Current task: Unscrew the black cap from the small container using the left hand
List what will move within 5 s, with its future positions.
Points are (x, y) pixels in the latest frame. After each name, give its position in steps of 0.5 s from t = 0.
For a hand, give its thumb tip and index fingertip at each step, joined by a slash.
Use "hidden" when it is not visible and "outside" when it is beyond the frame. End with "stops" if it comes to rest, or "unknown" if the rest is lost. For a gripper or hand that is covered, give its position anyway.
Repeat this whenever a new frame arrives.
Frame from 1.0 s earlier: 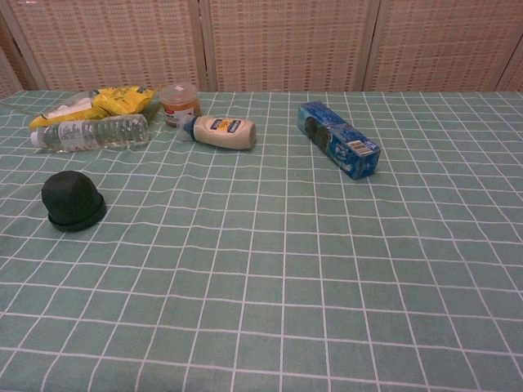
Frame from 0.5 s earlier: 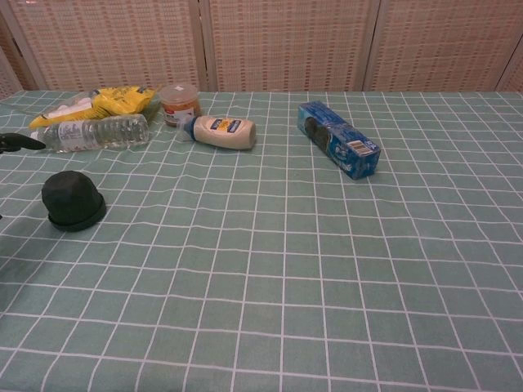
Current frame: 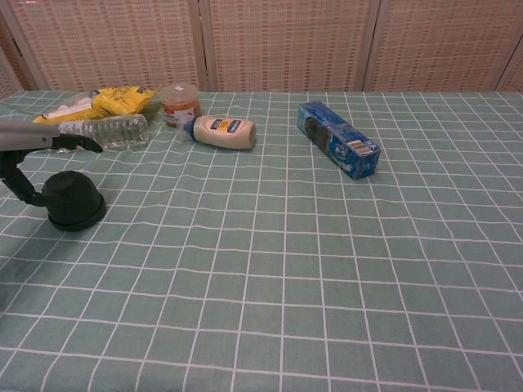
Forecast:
black dice cup: (72, 198) (72, 198) (65, 200) (48, 205) (36, 209) (49, 201) (72, 175) (90, 64) (65, 71) (51, 160) hidden
black round tray with dice: (77, 211) (77, 211) (71, 213) (56, 219) (43, 224) (58, 216) (87, 190) (123, 69) (98, 77) (69, 176) hidden
left robot hand: (54, 201)/(102, 151) (65, 208)/(124, 175) (55, 219)/(105, 191) (43, 220)/(87, 207) (35, 222)/(76, 211) (45, 211)/(88, 199) (58, 175)/(111, 167) (94, 36)/(107, 47) (61, 41)/(89, 53) (24, 154)/(77, 151) (0, 174)/(1, 164)

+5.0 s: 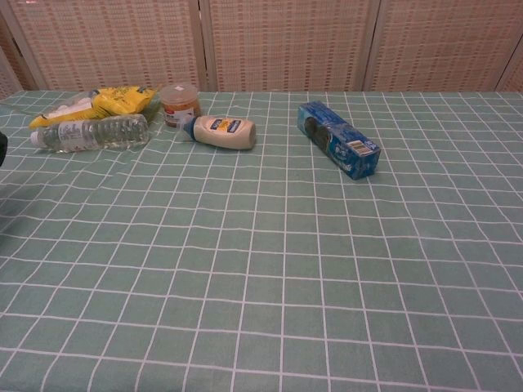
black dice cup: hidden (22, 194) (50, 195) (60, 203) (49, 202) (49, 202) (49, 202) (52, 201) (23, 176) (0, 195) (0, 199)
black round tray with dice: hidden (30, 209) (61, 211) (66, 217) (56, 216) (56, 216) (56, 216) (60, 216) stops
left robot hand: (0, 174)/(1, 164) (14, 204)/(60, 192) (41, 202)/(87, 192) (51, 215)/(95, 203) (38, 219)/(104, 180) (37, 208)/(105, 167) (22, 212)/(74, 191) (25, 204)/(75, 188) (0, 176)/(45, 161) (0, 194)/(17, 168) (0, 198)/(29, 149)

